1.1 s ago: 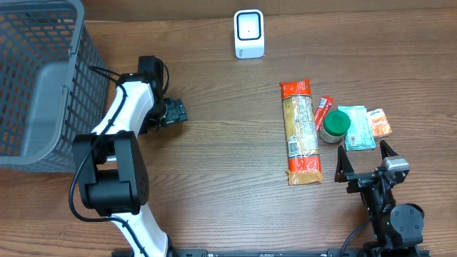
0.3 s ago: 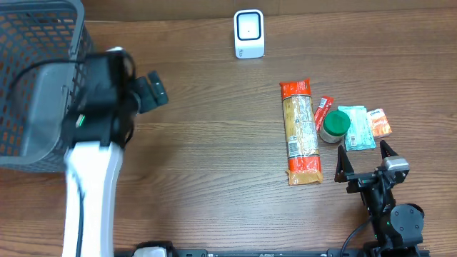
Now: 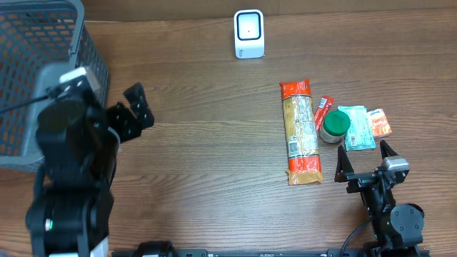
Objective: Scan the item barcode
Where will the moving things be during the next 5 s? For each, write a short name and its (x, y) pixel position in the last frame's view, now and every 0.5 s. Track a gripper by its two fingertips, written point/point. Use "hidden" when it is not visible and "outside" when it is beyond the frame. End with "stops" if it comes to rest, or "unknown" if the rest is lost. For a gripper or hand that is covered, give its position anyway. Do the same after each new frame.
left gripper: (86, 101)/(139, 84) (83, 124)/(136, 106) (104, 172)/(150, 158) (102, 152)/(151, 144) (111, 142)/(160, 143) (130, 143)/(173, 141) (139, 151)/(180, 146) stops

